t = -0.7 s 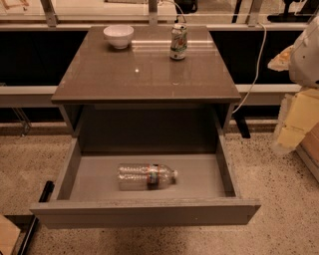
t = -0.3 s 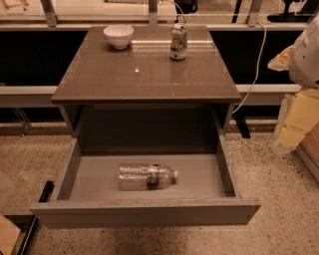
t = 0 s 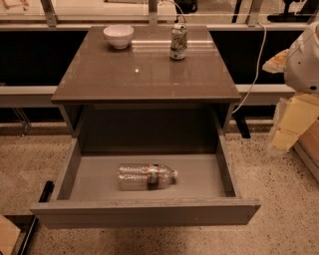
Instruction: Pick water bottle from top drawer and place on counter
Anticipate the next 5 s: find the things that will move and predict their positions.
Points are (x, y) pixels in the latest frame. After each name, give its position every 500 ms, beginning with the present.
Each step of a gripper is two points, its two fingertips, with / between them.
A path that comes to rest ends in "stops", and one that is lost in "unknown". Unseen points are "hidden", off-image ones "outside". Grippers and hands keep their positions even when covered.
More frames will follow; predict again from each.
robot gripper with yellow fingers: (273, 153)/(264, 68) (256, 156)/(245, 76) (244, 159)/(236, 83) (229, 163)/(225, 93) (202, 168)/(205, 107) (183, 172)/(187, 118) (169, 176)/(175, 125) (159, 180)/(167, 131) (149, 184)/(159, 137) (146, 186)/(157, 144) (143, 186)/(153, 151)

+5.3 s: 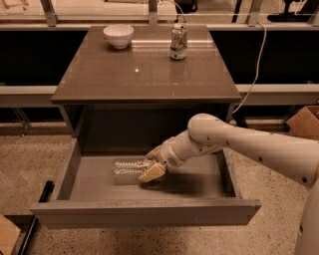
clear plastic water bottle: (142, 168) (140, 164) (139, 155) (139, 141) (142, 120) (148, 100) (154, 93) (167, 82) (179, 71) (184, 69) (188, 64)
robot gripper with yellow fingers: (141, 180)/(146, 157) (139, 176)/(144, 155) (140, 167)/(145, 146) (142, 155)/(147, 130) (147, 132)/(151, 106) (153, 113)/(156, 86) (157, 105)/(160, 79) (168, 95)/(173, 72) (177, 84)/(183, 63) (182, 81)/(189, 62) (185, 77)/(193, 58)

